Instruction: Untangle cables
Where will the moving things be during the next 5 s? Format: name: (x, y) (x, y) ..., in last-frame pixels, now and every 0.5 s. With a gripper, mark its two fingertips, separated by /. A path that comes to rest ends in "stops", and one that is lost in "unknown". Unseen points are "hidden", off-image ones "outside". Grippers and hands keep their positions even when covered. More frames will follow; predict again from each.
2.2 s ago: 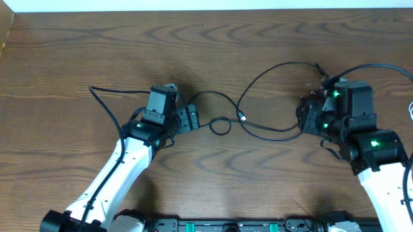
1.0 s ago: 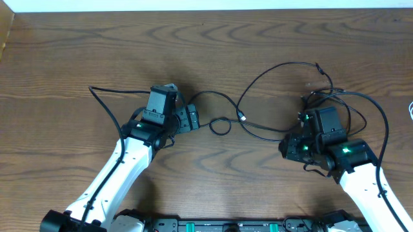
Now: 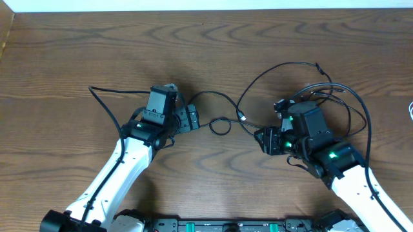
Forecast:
robot's right gripper: (255, 134)/(268, 134) (246, 132)/(259, 131) (242, 132)/(255, 130) (237, 135)/(250, 133) (236, 112)/(252, 110) (251, 116)/(270, 114) (254, 129)/(274, 126) (257, 130)/(281, 126) (258, 118)/(282, 119) (254, 120)/(283, 122) (249, 115)/(276, 117)

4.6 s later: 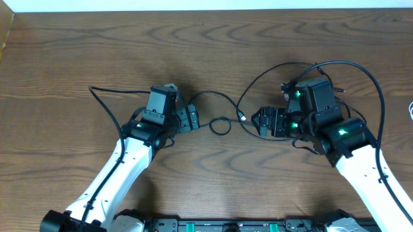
long black cable: (259, 110) (259, 110) (259, 110) (259, 109) (259, 108) (259, 109) (259, 109) (259, 109) (259, 109) (259, 109) (241, 109)
short black cable: (336, 112) (336, 112) (336, 112) (336, 112) (336, 112) (336, 112) (336, 112) (336, 112) (336, 112) (336, 112) (308, 109)
robot's right gripper: (253, 118)/(281, 120) (248, 117)/(275, 120) (244, 120)/(270, 126) (243, 122)/(267, 126) (234, 112)/(256, 110) (222, 112)/(241, 105) (225, 113)/(240, 108) (259, 99)/(280, 102) (290, 116)/(310, 125) (294, 114)/(308, 121) (255, 113)/(255, 113)

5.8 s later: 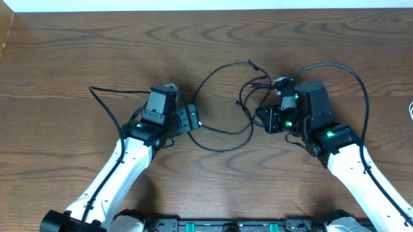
long black cable: (212, 110) (212, 110) (212, 110) (211, 111) (211, 114) (210, 115) (209, 120) (208, 125) stops
short black cable: (263, 103) (263, 103) (263, 103) (261, 106) (258, 113) (251, 123) (248, 136) (251, 129) (262, 134) (266, 136) (269, 140)
robot's left gripper: (170, 119)/(197, 113) (170, 119)/(197, 113) (170, 119)/(197, 113) (170, 119)/(197, 113) (170, 119)/(197, 113) (170, 119)/(197, 113) (170, 119)/(197, 113) (170, 119)/(197, 114) (173, 123)/(199, 118) (207, 141)/(231, 139) (201, 141)/(229, 146)
robot's right gripper: (257, 111)/(260, 111) (258, 121)/(274, 122) (271, 117)/(285, 120) (284, 119)/(284, 119) (270, 109)/(270, 109) (266, 117)/(266, 117) (254, 130)/(254, 130) (267, 119)/(267, 119) (289, 112)/(289, 112) (306, 108)/(306, 108) (311, 115)/(311, 115)

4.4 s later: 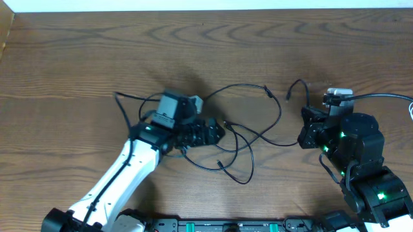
long black cable: (208, 126) (208, 126) (208, 126) (208, 126) (208, 126) (208, 124) (199, 119) (182, 107) (183, 102) (191, 105) (197, 109)
short black cable: (266, 135) (269, 139) (271, 142) (271, 145) (271, 148) (269, 150) (263, 151) (253, 138) (252, 128) (254, 126) (256, 126)
robot's left gripper: (200, 136)/(224, 132) (201, 145)/(229, 149) (210, 143)/(237, 152) (221, 140)/(244, 156) (223, 143)/(243, 163) (234, 152)/(236, 154) (226, 147)/(226, 148) (205, 120)/(207, 121) (201, 106)/(203, 106) (215, 107)/(216, 107) (220, 113)/(221, 113)
robot's right gripper: (303, 109)/(303, 109) (311, 114)/(311, 114) (312, 120)/(312, 120) (312, 127)/(312, 127) (308, 129)/(308, 129) (307, 135)/(307, 135) (305, 139)/(305, 139) (326, 150)/(326, 150) (313, 146)/(317, 148) (265, 128)/(277, 133) (243, 105)/(249, 109)

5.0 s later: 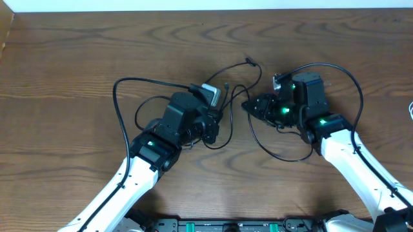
long black cable: (197, 109) (201, 110) (201, 116) stops
short black cable: (256, 126) (259, 127) (258, 128) (270, 92) (266, 77) (259, 75) (253, 78) (247, 81) (249, 86) (252, 91) (252, 91)
robot's left gripper: (220, 113)/(221, 113) (224, 117)/(225, 117) (211, 120)/(212, 121) (202, 123)/(215, 127) (195, 121)/(221, 130) stops
robot's right gripper: (243, 105)/(249, 109) (232, 103)/(236, 106) (238, 104)/(238, 104) (276, 74)/(276, 74) (273, 59)/(273, 59) (257, 44)/(257, 44) (274, 32)/(274, 32) (261, 57)/(261, 57) (283, 65)/(283, 65) (252, 82)/(252, 82) (247, 94)/(248, 93)

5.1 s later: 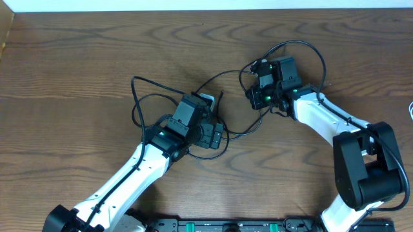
short black cable: (252, 91) (253, 88) (254, 87) (255, 86) (256, 87) (252, 89) (273, 93) (284, 100) (272, 102) (271, 99) (271, 95)
robot's right gripper: (247, 93)/(249, 93) (245, 96)/(249, 95) (244, 93)/(252, 91) (248, 93)/(257, 91) (253, 93)/(253, 93) (249, 92)/(249, 92) (279, 68)/(279, 68) (297, 79)/(297, 79) (268, 98)/(268, 98) (262, 96)/(268, 97) (262, 90)/(263, 90)

